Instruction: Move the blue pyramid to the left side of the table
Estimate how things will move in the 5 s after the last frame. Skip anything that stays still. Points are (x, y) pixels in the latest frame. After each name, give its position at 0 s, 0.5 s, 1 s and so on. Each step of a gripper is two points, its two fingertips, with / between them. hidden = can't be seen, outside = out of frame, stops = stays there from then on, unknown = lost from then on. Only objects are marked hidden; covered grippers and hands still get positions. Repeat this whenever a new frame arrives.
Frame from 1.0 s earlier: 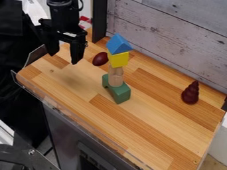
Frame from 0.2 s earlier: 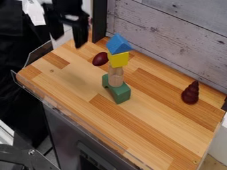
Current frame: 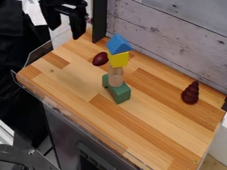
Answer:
black robot gripper: (56, 27)/(78, 37) (56, 8)/(79, 20) (65, 0)/(86, 12) (74, 5)/(94, 19) (84, 10)/(103, 26) (90, 14)/(108, 30) (94, 17)/(112, 33) (99, 20)/(116, 36) (102, 25)/(119, 40) (104, 31)/(121, 47) (101, 34)/(118, 50)

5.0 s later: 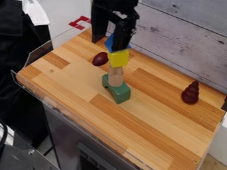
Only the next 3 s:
blue triangular block: (117, 43) (116, 41) (100, 34) (82, 25) (69, 31) (63, 57) (60, 73)
black robot gripper: (101, 34)/(118, 50) (106, 38)/(117, 49) (92, 32)/(102, 41) (72, 24)/(84, 32) (58, 30)/(72, 37) (53, 57)/(67, 64) (50, 74)/(64, 79)

